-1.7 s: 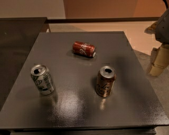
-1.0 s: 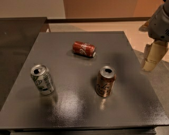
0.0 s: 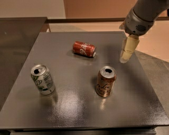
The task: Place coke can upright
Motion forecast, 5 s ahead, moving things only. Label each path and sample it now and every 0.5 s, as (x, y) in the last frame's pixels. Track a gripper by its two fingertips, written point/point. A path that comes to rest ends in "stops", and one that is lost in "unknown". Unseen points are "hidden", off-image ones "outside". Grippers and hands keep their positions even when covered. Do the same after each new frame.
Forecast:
robot gripper: (123, 62)/(119, 28) (112, 61)/(108, 29) (101, 60)/(99, 31) (91, 61)/(92, 33) (86, 61)/(90, 35) (84, 60)/(90, 35) (83, 60)/(89, 36) (83, 61)/(89, 37) (83, 61)/(88, 38) (84, 59)/(88, 40) (86, 55)/(88, 44)

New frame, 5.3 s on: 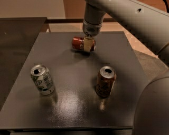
red coke can: (84, 44) (82, 37) (81, 32) (79, 31) (77, 30) (78, 30) (76, 30) (76, 27) (76, 24) (75, 22) (74, 23)
robot gripper: (87, 51)/(89, 40) (87, 44)/(87, 32) (88, 39)/(83, 26) (88, 36)/(80, 23) (87, 34)/(77, 21) (87, 34)/(77, 21) (86, 33)/(75, 21) (79, 24)/(79, 22) (72, 15)/(83, 23) (70, 14)/(81, 22) (69, 15)/(79, 20)

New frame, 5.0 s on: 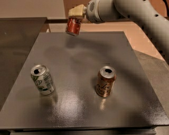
red coke can: (74, 23) (74, 24) (74, 26) (74, 27) (75, 27) (77, 30) (78, 34) (79, 35) (80, 37) (81, 38) (82, 40)
robot gripper: (69, 15)/(79, 20) (68, 18)/(78, 21) (67, 21)/(77, 22) (67, 24)/(76, 22) (67, 25)/(76, 22) (69, 28)/(78, 25) (71, 32)/(80, 28) (71, 35)/(81, 30) (72, 36)/(82, 31) (73, 37)/(84, 32) (71, 41)/(90, 30)

